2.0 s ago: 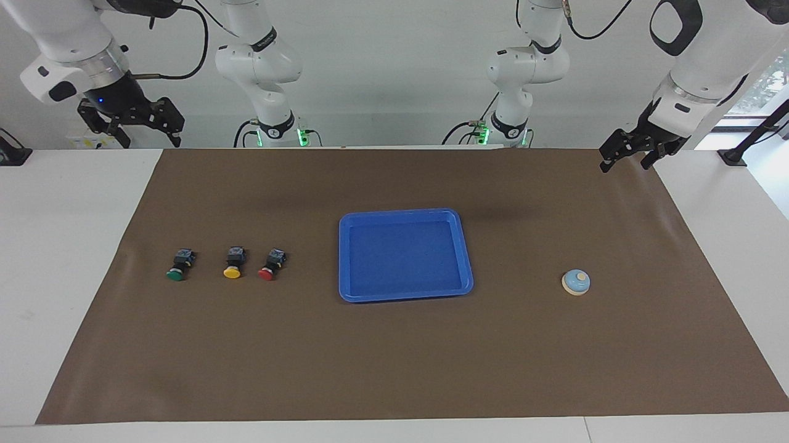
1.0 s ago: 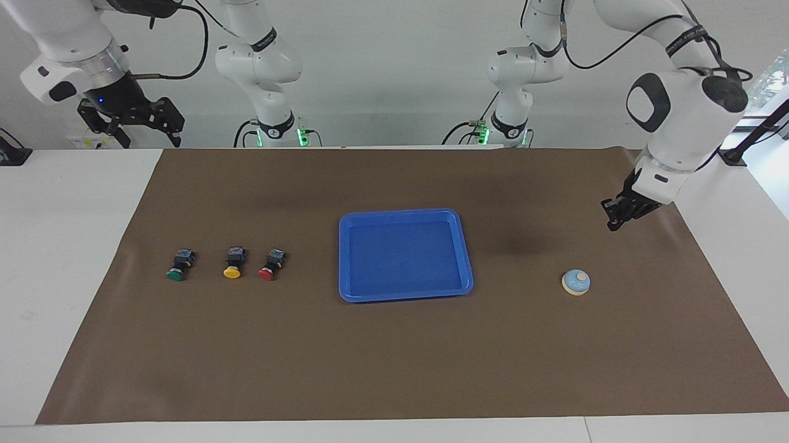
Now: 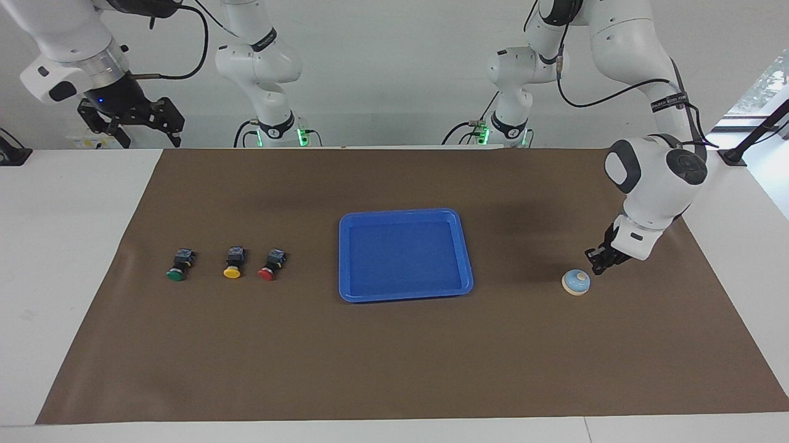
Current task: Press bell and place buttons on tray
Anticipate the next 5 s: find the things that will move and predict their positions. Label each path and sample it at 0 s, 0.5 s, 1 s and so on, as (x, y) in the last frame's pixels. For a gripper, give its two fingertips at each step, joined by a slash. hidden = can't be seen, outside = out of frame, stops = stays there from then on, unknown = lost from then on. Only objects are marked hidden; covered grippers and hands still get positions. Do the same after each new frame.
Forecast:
robot's left gripper: (600, 271)/(601, 271) (594, 276)/(594, 276) (588, 280)/(588, 280) (589, 280)/(589, 280) (609, 224)/(623, 220) (606, 177)/(640, 169) (600, 169)/(635, 162) (599, 165)/(636, 159) stops
robot's right gripper: (128, 143)/(175, 143) (128, 143)/(175, 143) (128, 143)/(175, 143) (128, 143)/(175, 143) (128, 143)/(175, 142) (127, 141)/(174, 141) (133, 141)/(180, 140) (185, 173)/(227, 176) (222, 210)/(259, 215) (241, 239)/(275, 244) (252, 247)/(284, 252)

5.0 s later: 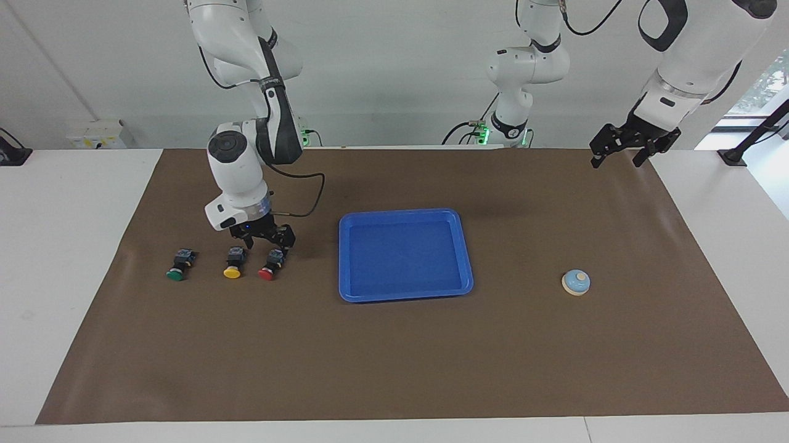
red push button: (271, 263) (271, 263) (271, 263) (283, 259) (331, 240) (369, 237) (369, 246) stops
robot's right gripper: (252, 247)/(284, 253) (256, 255)/(288, 260) (266, 261)/(286, 264) (269, 261)/(283, 264) (322, 237)/(337, 238) (364, 233)/(379, 233) (362, 243)/(379, 243) (340, 236)/(374, 238) (258, 238)/(294, 243) (213, 247)/(248, 247) (212, 253)/(246, 251)

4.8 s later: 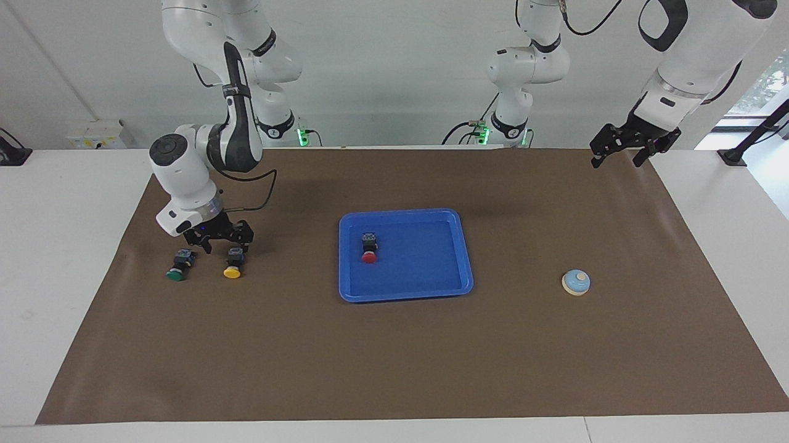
yellow push button: (234, 262) (234, 262) (233, 262) (235, 264) (283, 256) (363, 239) (397, 251) (402, 257) stops
robot's right gripper: (210, 251)/(244, 250) (213, 257)/(247, 254) (219, 261)/(245, 259) (227, 262)/(242, 261) (268, 255)/(284, 255) (360, 232)/(376, 231) (398, 251)/(412, 250) (391, 254)/(412, 253) (338, 245)/(374, 248) (221, 241)/(260, 243) (164, 242)/(201, 241)

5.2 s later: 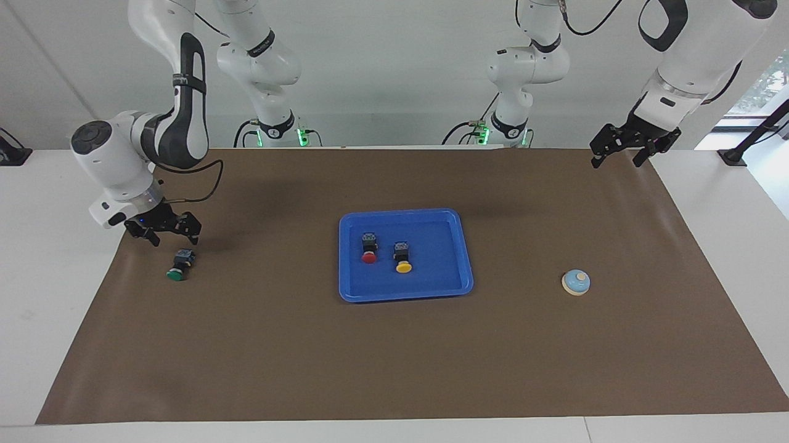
green push button: (180, 265) (180, 265) (180, 265) (179, 265) (186, 266) (272, 254) (365, 230) (406, 241) (426, 249) (433, 247) (435, 246)
robot's right gripper: (158, 243)/(194, 242) (162, 251)/(197, 249) (164, 258)/(198, 257) (172, 263)/(188, 263) (176, 264)/(191, 263) (263, 249)/(279, 249) (363, 223)/(378, 223) (412, 239)/(427, 239) (420, 246)/(434, 245) (427, 243)/(442, 241) (416, 236)/(448, 234)

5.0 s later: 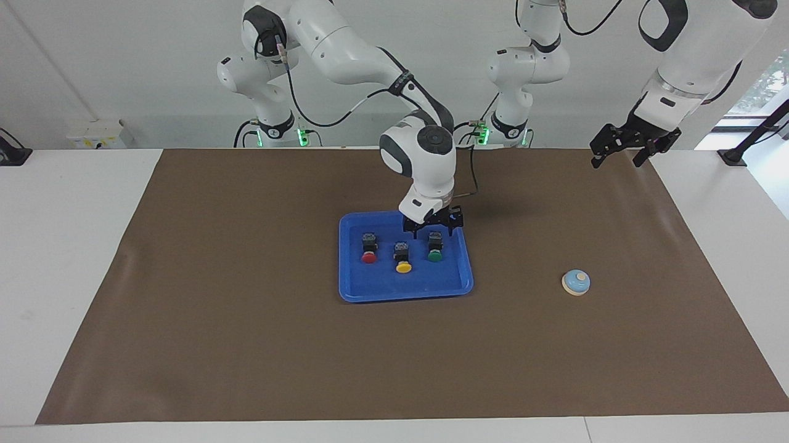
robot's left gripper: (599, 163)/(637, 161) (599, 163)/(637, 161) (599, 163)/(637, 161) (599, 163)/(637, 161) (599, 163)/(637, 161) (608, 177)/(636, 175) (612, 223)/(612, 223) (605, 265)/(605, 265) (598, 277)/(598, 276) (589, 274)/(589, 274) (588, 276)/(588, 276)
robot's right gripper: (416, 237)/(449, 234) (369, 225)/(406, 228) (279, 205)/(321, 207) (197, 173)/(242, 171) (161, 155)/(207, 152) (151, 142)/(198, 141) stops

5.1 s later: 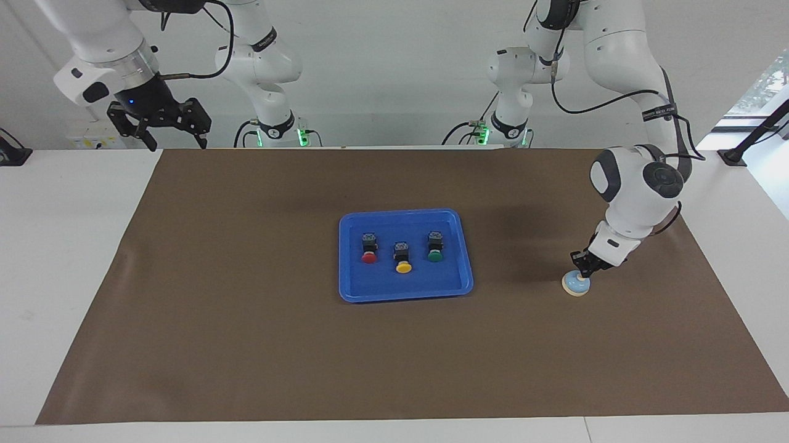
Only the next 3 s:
robot's left gripper: (589, 274)/(589, 274) (617, 222)/(628, 221) (607, 169)/(646, 165) (598, 162)/(637, 159) (595, 161)/(635, 159) (592, 154)/(632, 152) (590, 153)/(630, 152)

